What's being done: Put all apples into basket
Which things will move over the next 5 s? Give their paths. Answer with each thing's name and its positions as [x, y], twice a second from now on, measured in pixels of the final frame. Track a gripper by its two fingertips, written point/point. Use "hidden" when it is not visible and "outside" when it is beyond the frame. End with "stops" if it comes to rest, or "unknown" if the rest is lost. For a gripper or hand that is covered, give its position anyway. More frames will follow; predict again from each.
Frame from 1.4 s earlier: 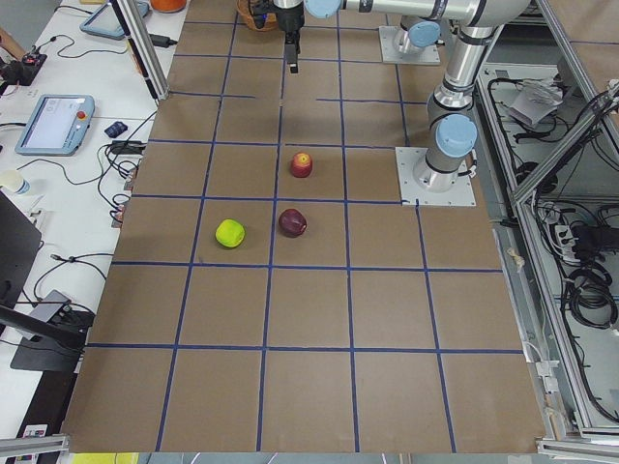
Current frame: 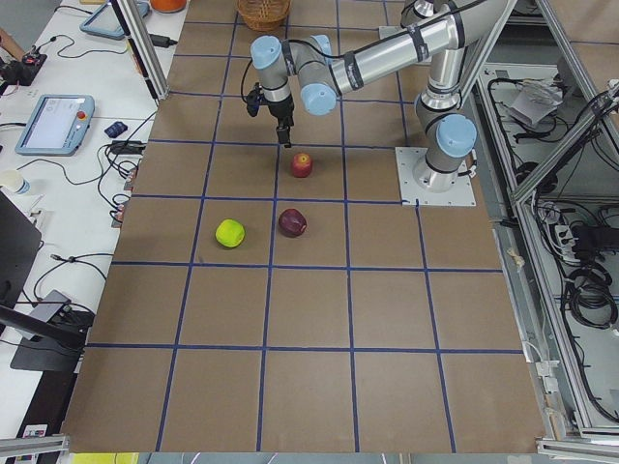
red-yellow apple: [301, 164] [299, 163] [298, 161] [296, 159] [296, 142] [295, 124] [295, 106] hidden hidden hidden [294, 106]
robot's left gripper: [289, 147]/[291, 128] [295, 163]/[297, 143] [302, 170]/[303, 151] [298, 167]/[299, 152] [296, 121]/[293, 105] [298, 111]/[295, 95] [297, 112]/[294, 94] [273, 126]/[273, 107] [262, 186]/[270, 164] [257, 220]/[272, 199] [273, 234]/[287, 213]
robot's right gripper: outside outside outside outside outside outside [287, 13]/[290, 0] [282, 32]/[286, 20] [281, 59]/[287, 48] [291, 92]/[299, 80] [292, 107]/[299, 94]

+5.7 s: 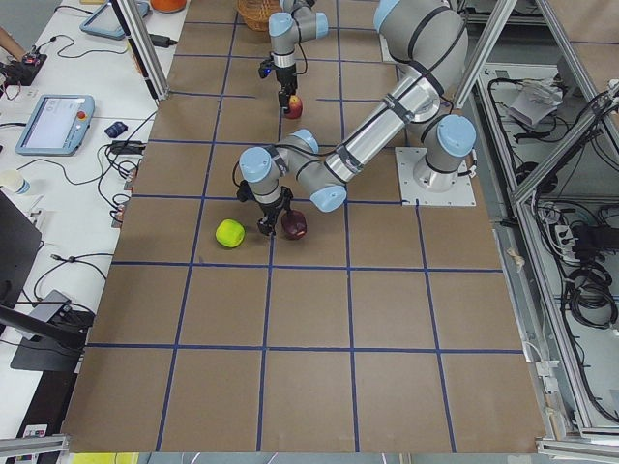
red-yellow apple: [292, 106] [287, 76] [283, 40] [280, 8] hidden hidden hidden hidden hidden hidden hidden
dark red apple: [293, 223] [297, 223] [299, 223] [299, 224] [297, 225] [293, 203] [284, 142] [278, 92] [282, 94] [286, 97] [285, 98]
robot's left gripper: [274, 232]/[288, 211] [279, 226]/[292, 204] [287, 226]/[299, 204] [290, 230]/[306, 209] [295, 237]/[311, 217] [284, 225]/[296, 208] [279, 151]/[284, 135] [281, 102]/[280, 87] [282, 99]/[281, 84] [288, 104]/[286, 87] [273, 96]/[270, 77]
robot's right gripper: [287, 113]/[294, 102] [283, 96]/[288, 87] [277, 47]/[282, 38] [275, 6]/outside outside outside outside outside outside outside outside

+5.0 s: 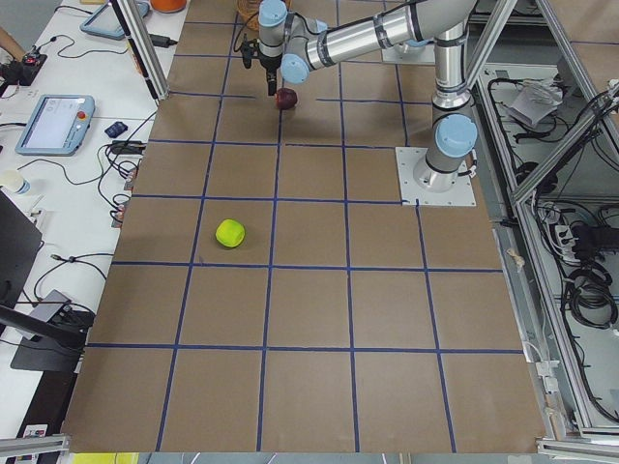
dark red apple: [285, 99] [285, 99] [285, 99] [285, 99] hidden hidden hidden [280, 51] [276, 26] [272, 0] hidden
robot's left gripper: [271, 95]/[269, 76] [269, 111]/[274, 90] [277, 140]/[284, 120] [280, 156]/[287, 134] [285, 170]/[293, 148] [283, 175]/[292, 153] [284, 181]/[293, 160] [283, 182]/[292, 160] [269, 182]/[280, 161] [235, 194]/[248, 173] [221, 226]/[235, 204]
robot's right gripper: outside [274, 29]/[273, 17] [276, 62]/[276, 49] [279, 90]/[280, 77] [283, 99]/[284, 86] [284, 105]/[285, 92] [282, 104]/[283, 93] [276, 65]/[279, 54] [272, 4]/outside outside outside

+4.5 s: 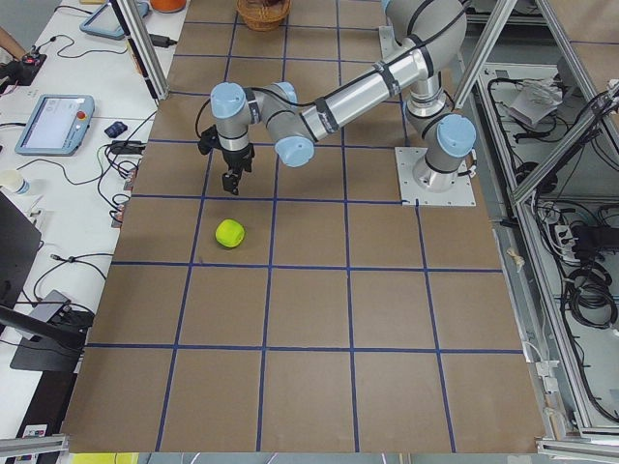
green apple: [230, 233] [230, 233] [230, 233] [230, 232] [230, 231] [231, 225] [242, 175] [253, 126] [259, 112] [265, 102] [270, 94]
robot's left gripper: [236, 194]/[248, 173] [221, 225]/[235, 204] [220, 238]/[235, 217] [222, 242]/[236, 220] [225, 244]/[238, 222] [226, 239]/[237, 219] [231, 186]/[242, 166] [250, 138]/[255, 120] [263, 106]/[263, 89] [270, 100]/[269, 84] [268, 100]/[267, 81]
robot's right gripper: outside outside outside outside outside outside outside outside outside [271, 5]/outside [271, 11]/outside

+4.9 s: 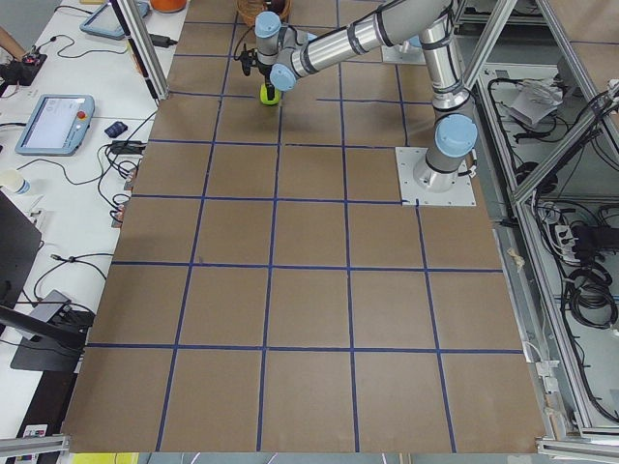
green apple: [270, 94] [270, 95] [271, 96] [271, 96] [271, 96] [270, 96] [269, 95] [268, 75] hidden hidden hidden
robot's left gripper: [270, 99]/[269, 81] [255, 100]/[254, 78] [268, 96]/[269, 75] [274, 80]/[275, 60] [280, 78]/[281, 57] [275, 72]/[276, 51] [277, 77]/[277, 57] [288, 79]/[287, 59] [284, 77]/[284, 57] [281, 78]/[281, 58] [279, 77]/[279, 57]
robot's right gripper: [271, 10]/outside [271, 18]/[275, 6] [271, 48]/[277, 34] [266, 79]/[274, 66] [265, 92]/[274, 80] [267, 100]/[276, 88] [266, 106]/[273, 94] [264, 85]/[272, 74] [266, 30]/[273, 19] [270, 4]/outside [267, 5]/outside

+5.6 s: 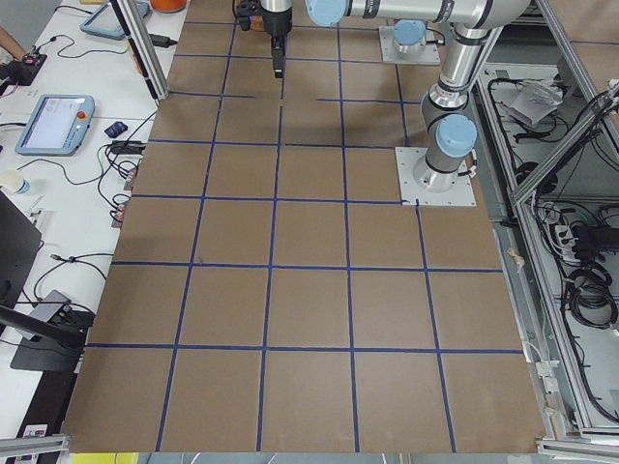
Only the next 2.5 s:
robot's right gripper: [262, 10]/outside [264, 6]/outside outside outside outside outside

